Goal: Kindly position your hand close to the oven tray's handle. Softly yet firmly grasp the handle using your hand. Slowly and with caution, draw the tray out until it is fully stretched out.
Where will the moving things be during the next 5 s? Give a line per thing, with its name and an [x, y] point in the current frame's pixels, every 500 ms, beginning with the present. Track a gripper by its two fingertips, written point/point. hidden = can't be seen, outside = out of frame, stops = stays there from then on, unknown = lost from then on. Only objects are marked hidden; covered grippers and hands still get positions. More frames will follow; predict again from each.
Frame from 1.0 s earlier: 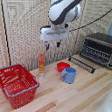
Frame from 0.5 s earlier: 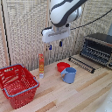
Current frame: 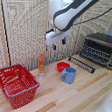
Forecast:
gripper: [64, 44]/[56, 48] [66, 41]/[59, 47] [68, 43]/[62, 50] [75, 44]/[70, 52] [85, 46]/[80, 53] [92, 45]/[86, 52] [95, 46]/[89, 52] [99, 46]/[92, 53] [100, 49]/[94, 55] [100, 51]/[96, 56] [99, 53]/[98, 53]

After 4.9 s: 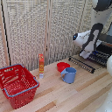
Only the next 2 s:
wire oven tray: [103, 51] [103, 51] [100, 52] [97, 53] [95, 54]
gripper: [99, 52]/[98, 54] [99, 52]/[99, 53] [96, 53]/[95, 54] [92, 54]/[92, 55] [87, 55]/[87, 56]

